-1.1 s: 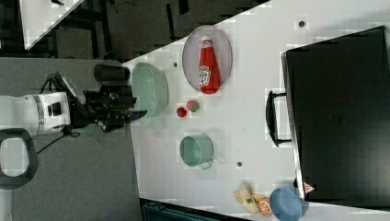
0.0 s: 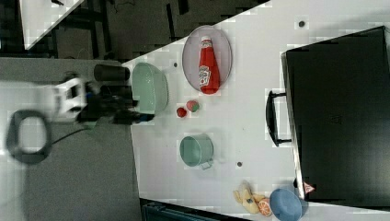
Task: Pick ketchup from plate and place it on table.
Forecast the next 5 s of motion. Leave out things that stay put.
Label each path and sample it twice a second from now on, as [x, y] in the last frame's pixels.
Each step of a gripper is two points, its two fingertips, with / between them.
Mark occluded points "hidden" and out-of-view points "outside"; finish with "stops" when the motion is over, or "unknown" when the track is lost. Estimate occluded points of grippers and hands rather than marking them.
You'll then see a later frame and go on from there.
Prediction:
red ketchup bottle: [209, 67] [209, 67] [209, 67] [208, 67] [203, 65] [195, 65] [175, 74] [155, 82] [190, 99] [221, 114] [229, 118]
black robot gripper: [154, 117]/[139, 103] [196, 105]/[186, 99] [213, 92]/[204, 89] [220, 77]/[212, 76] [217, 76]/[209, 75] [210, 77]/[202, 77] [192, 91]/[181, 90] [173, 106]/[161, 104] [205, 121]/[195, 119] [230, 133]/[219, 130] [215, 132]/[201, 124]

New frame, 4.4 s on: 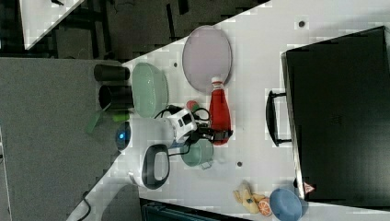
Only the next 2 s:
red ketchup bottle: [219, 113] [227, 117] [235, 122] stops
black robot gripper: [233, 133]/[223, 131] [218, 132]/[205, 125] [204, 131]/[186, 119] [175, 134]/[157, 118] [141, 138]/[125, 117]

